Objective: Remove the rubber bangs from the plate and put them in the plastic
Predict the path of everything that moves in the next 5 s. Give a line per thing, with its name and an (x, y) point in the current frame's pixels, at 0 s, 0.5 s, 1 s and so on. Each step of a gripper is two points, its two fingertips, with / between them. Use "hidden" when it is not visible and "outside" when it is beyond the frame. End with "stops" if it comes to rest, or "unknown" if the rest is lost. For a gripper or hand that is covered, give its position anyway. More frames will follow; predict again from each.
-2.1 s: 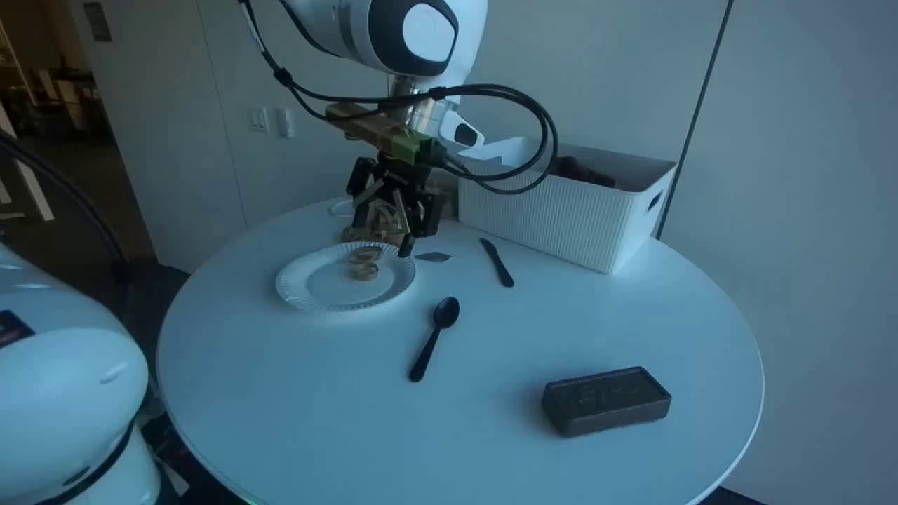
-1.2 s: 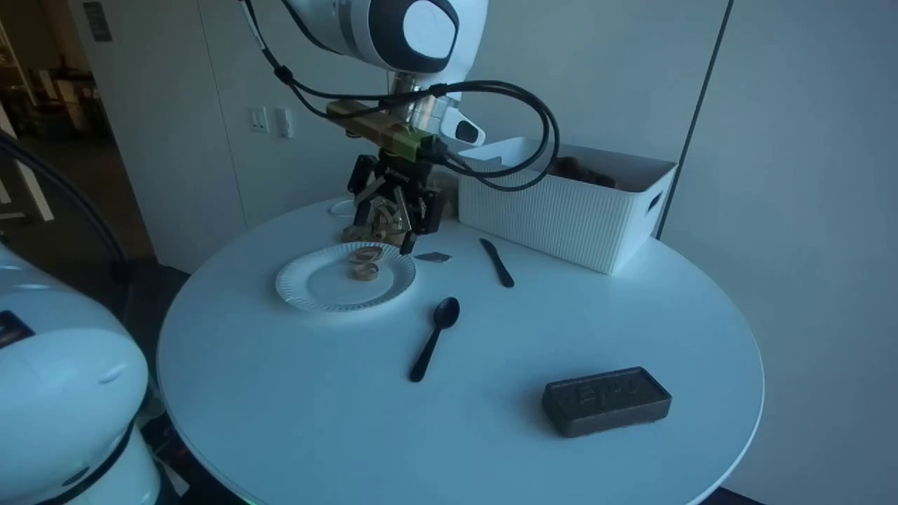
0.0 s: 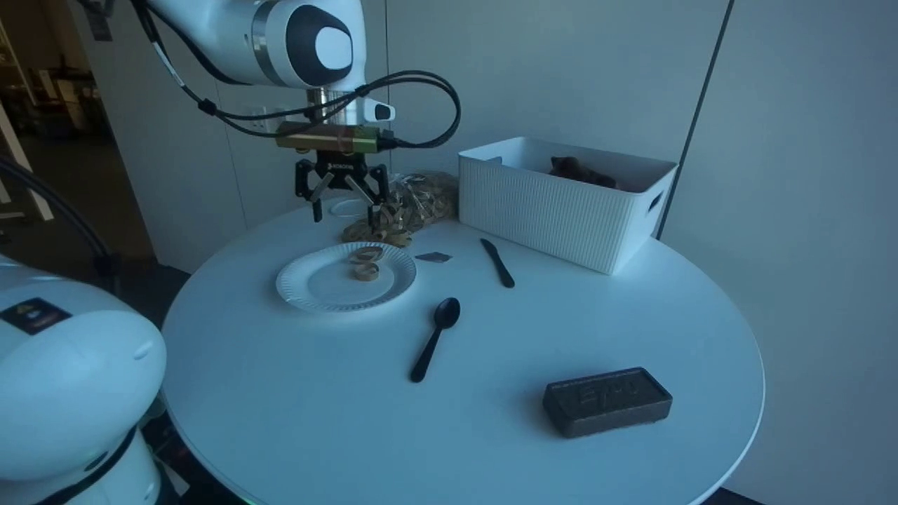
white paper plate: (345, 276) (345, 276) (345, 276) (340, 280) (334, 283) (329, 287) (321, 290) stops
tan rubber band: (366, 255) (366, 255) (366, 255) (359, 257) (351, 260) (343, 262) (331, 265) stops
tan rubber band: (365, 271) (365, 271) (365, 271) (360, 273) (354, 276) (348, 279) (340, 282) stops
tan rubber band: (396, 238) (396, 238) (396, 238) (386, 238) (374, 238) (363, 238) (351, 229) (366, 205) (380, 210) (393, 212) (392, 212)
gripper: (371, 224)/(322, 222) (382, 220)/(337, 218) (409, 239)/(369, 239) (404, 248)/(383, 248) (402, 247)/(397, 247) (369, 248)/(365, 249) (351, 226)/(347, 229) (364, 198)/(360, 201) (381, 207)/(377, 209) (417, 183)/(414, 186) (414, 210)/(409, 212)

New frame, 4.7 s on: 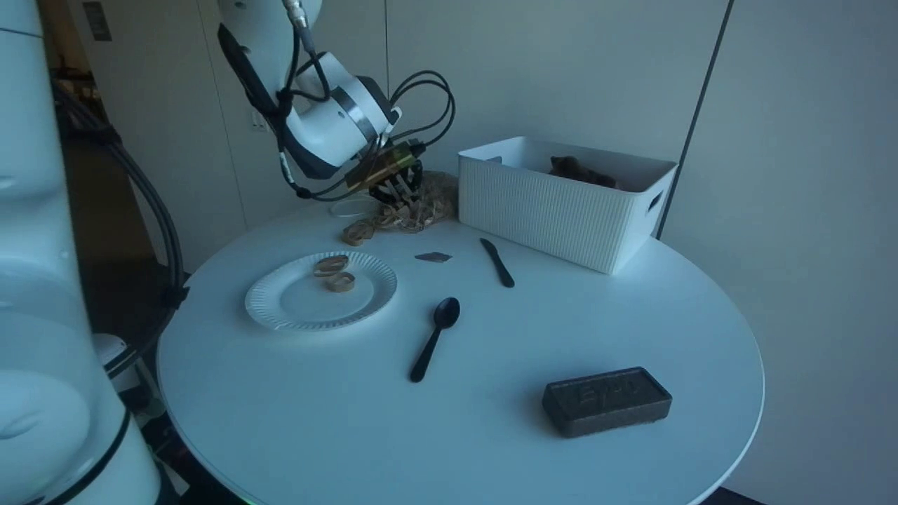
tan rubber band: (331, 265) (331, 265) (331, 265) (331, 265) (331, 265) (331, 265) (331, 265) (331, 268) (330, 272) (329, 276) (317, 247)
tan rubber band: (398, 213) (387, 211) (377, 212) (375, 213) (375, 213) (375, 213) hidden hidden hidden (375, 213) (375, 213)
gripper: (416, 204)/(412, 206) (415, 202)/(400, 208) (398, 189)/(363, 199) (367, 194)/(323, 199) (358, 227)/(311, 223) (359, 241)/(311, 236) (359, 259)/(314, 250) (356, 277)/(321, 269) (342, 282)/(333, 280) (340, 292)/(338, 292) (334, 282)/(332, 282)

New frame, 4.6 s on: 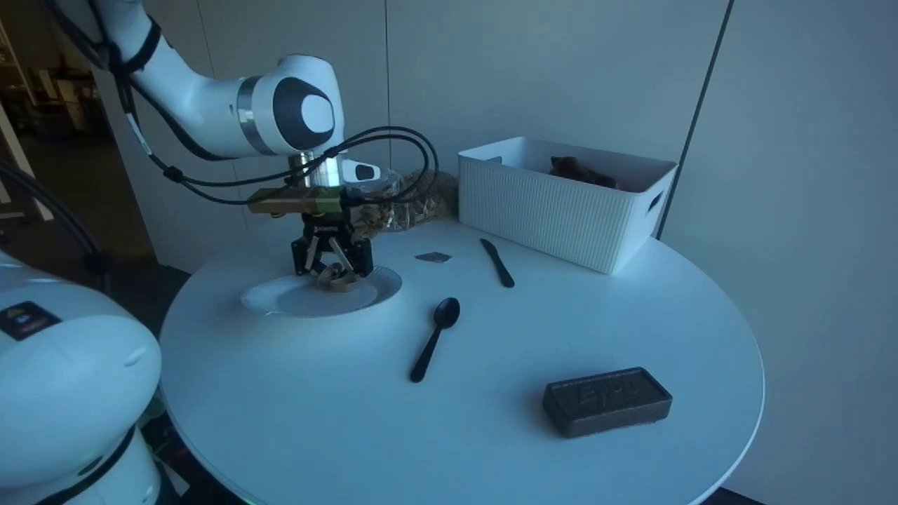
tan rubber band: (328, 276) (314, 240) (301, 204) (343, 210) (364, 213) (371, 211) (355, 215) (346, 220) (338, 222) (331, 222) (324, 224)
gripper: (340, 293)/(338, 293) (330, 269)/(328, 270) (312, 210)/(312, 210) (347, 229)/(347, 229) (378, 203)/(378, 203) (385, 215)/(374, 219) (377, 207)/(346, 220) (368, 205)/(331, 225) (356, 218)/(317, 239) (356, 218)/(316, 239) (349, 188)/(308, 209)

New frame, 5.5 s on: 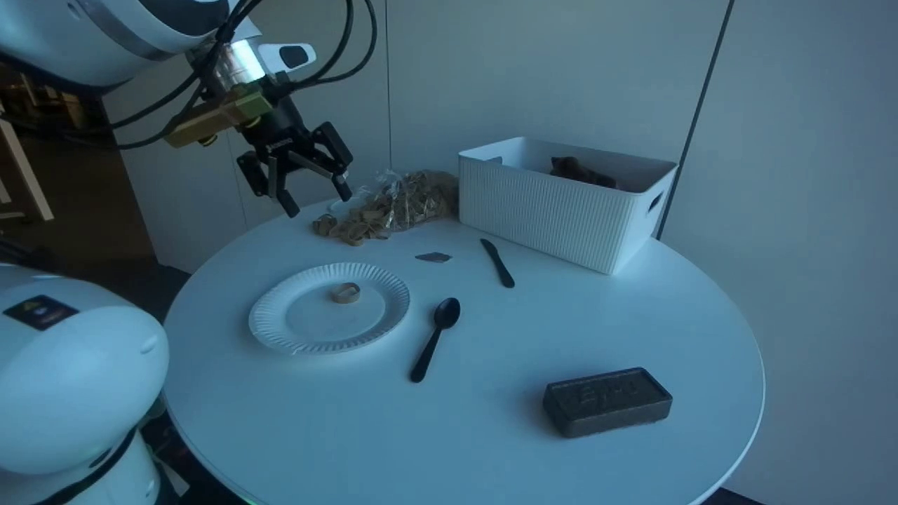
white paper plate: (330, 307) (330, 307) (330, 307) (330, 306) (338, 303) (352, 303) (353, 302) (353, 301) (354, 300) (356, 298) (361, 294)
tan rubber band: (345, 293) (345, 293) (345, 293) (346, 292) (354, 290) (366, 289) (366, 288) stops
gripper: (348, 198)/(300, 214) (360, 224)/(307, 229) (375, 257)/(324, 259) (391, 278)/(342, 277) (386, 283)/(360, 281) (383, 279)/(370, 278) (393, 255)/(353, 258) (380, 266)/(332, 268) (382, 274)/(332, 274) (391, 285)/(342, 284) (389, 286)/(362, 286)

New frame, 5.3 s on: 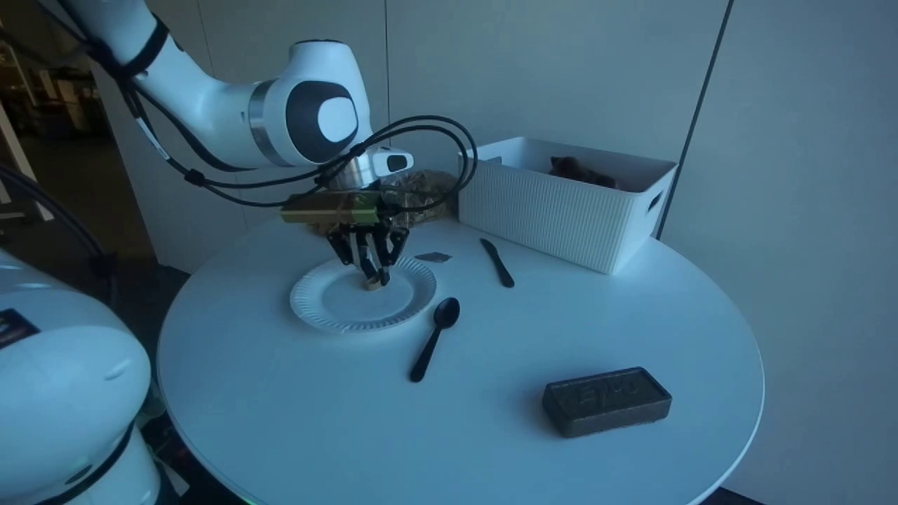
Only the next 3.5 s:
tan rubber band: (373, 282) (377, 257) (358, 230) (347, 217) (352, 222) (369, 219) stops
gripper: (387, 282)/(374, 282) (385, 262)/(382, 262) (360, 214)/(356, 216) (343, 213)/(340, 215) (351, 218)/(347, 221) (368, 206)/(346, 226) (382, 198)/(347, 226) (416, 206)/(378, 229)

